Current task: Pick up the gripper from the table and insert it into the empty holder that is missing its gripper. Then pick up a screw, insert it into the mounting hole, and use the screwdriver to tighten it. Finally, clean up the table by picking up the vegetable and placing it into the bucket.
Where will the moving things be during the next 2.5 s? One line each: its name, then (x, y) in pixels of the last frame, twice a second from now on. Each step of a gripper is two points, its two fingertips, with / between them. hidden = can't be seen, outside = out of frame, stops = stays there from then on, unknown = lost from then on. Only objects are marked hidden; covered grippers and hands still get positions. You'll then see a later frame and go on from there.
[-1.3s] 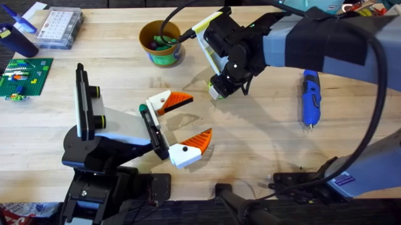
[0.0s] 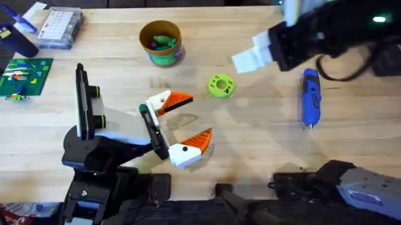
right gripper: (237, 71)/(234, 59) (226, 87)/(222, 76) (213, 100)/(210, 91) (216, 100)/(213, 92) (222, 98)/(219, 90) (224, 97)/(220, 89)

